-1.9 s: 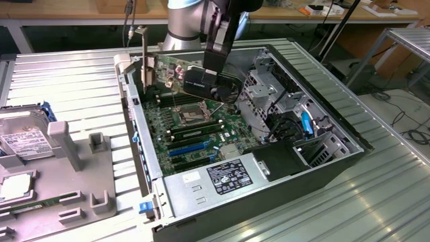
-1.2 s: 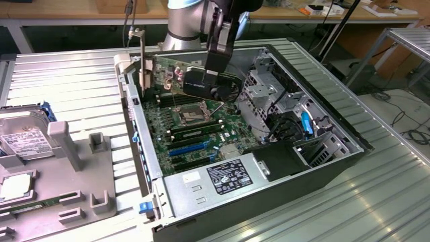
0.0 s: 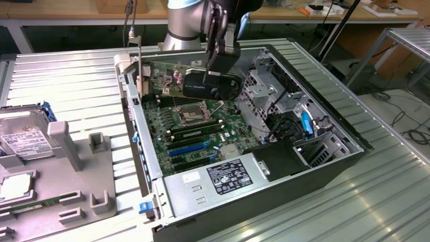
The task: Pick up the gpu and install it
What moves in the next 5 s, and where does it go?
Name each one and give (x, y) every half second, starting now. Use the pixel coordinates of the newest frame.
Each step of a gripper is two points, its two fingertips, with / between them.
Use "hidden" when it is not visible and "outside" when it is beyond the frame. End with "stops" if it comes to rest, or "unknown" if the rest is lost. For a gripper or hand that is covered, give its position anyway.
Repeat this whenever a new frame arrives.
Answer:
graphics card: (191, 80) (191, 81) (191, 82) (191, 83) (192, 84) (193, 84) (195, 84) (196, 85) (203, 84) (210, 83) (212, 84)
gripper: (252, 70)/(252, 76) (251, 70)/(252, 76) (251, 70)/(253, 76) (250, 70)/(253, 77) (250, 71)/(253, 77) (250, 71)/(253, 77) (250, 71)/(253, 77) (255, 70)/(258, 76) (266, 69)/(270, 74) (271, 68)/(274, 74) (271, 69)/(274, 74)

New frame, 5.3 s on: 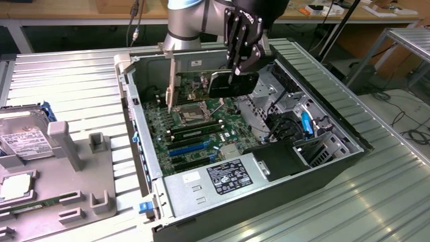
graphics card: (212, 86) (213, 88) (214, 90) (213, 91) (213, 92) (213, 94) (212, 95) (212, 97) (210, 99) stops
gripper: (270, 70)/(274, 76) (270, 74)/(273, 79) (270, 75)/(273, 80) (270, 75)/(273, 81) (269, 77)/(272, 83) (268, 79)/(272, 84) (268, 79)/(272, 85) (267, 81)/(270, 87) (265, 83)/(268, 89) stops

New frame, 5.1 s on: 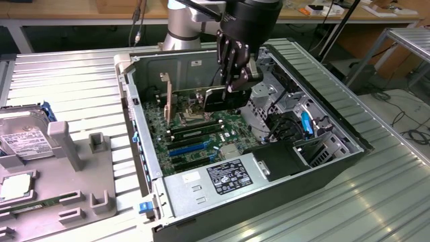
graphics card: (209, 102) (209, 103) (208, 104) (208, 106) (207, 107) (206, 113) (203, 118) (201, 120) (200, 122) (199, 124) (198, 128)
gripper: (264, 85)/(267, 90) (263, 89)/(265, 94) (263, 89)/(265, 94) (263, 89)/(265, 94) (262, 89)/(265, 95) (261, 94)/(263, 100) (256, 100)/(259, 106) (253, 105)/(256, 110) (252, 106)/(255, 112) (252, 107)/(254, 113) (249, 112)/(252, 118)

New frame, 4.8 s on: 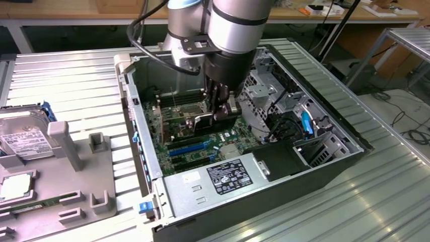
graphics card: (198, 126) (197, 129) (196, 132) (194, 136) (193, 138) (193, 139) (193, 140) (192, 139) stops
gripper: (251, 110)/(253, 116) (248, 114)/(251, 120) (246, 118)/(249, 123) (245, 121)/(247, 126) (243, 123)/(246, 129) (243, 125)/(245, 131) (243, 125)/(245, 131) (242, 124)/(244, 130) (240, 124)/(242, 130) stops

